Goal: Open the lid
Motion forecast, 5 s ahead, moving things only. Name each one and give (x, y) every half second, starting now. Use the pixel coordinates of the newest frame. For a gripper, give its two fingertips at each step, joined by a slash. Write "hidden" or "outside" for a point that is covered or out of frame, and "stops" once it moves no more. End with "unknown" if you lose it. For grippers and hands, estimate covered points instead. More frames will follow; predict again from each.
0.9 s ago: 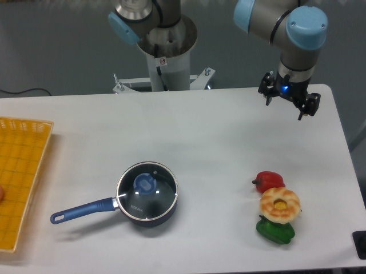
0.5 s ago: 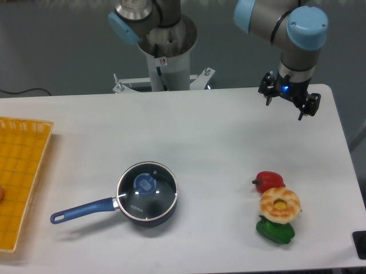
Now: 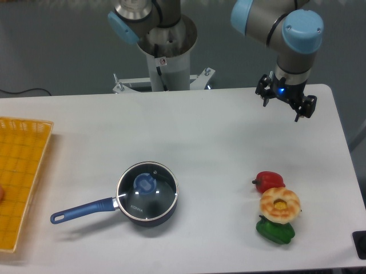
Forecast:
gripper: (296, 118)/(267, 104) (280, 131)/(253, 115) (251, 148)/(227, 128) (220, 160)/(199, 137) (196, 170)/(176, 147) (176, 186)/(156, 163) (160, 189)/(142, 165) (155, 188)/(135, 165) (156, 190)/(135, 168) (158, 194)/(137, 172) (158, 196)/(138, 174)

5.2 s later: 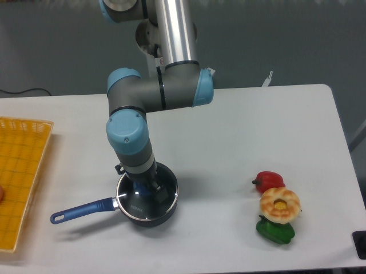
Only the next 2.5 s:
gripper: (158, 196)/(138, 174) (157, 196)/(139, 176) (156, 195)/(141, 178) (155, 194)/(142, 179) (156, 191)/(142, 176) (159, 188)/(145, 173)

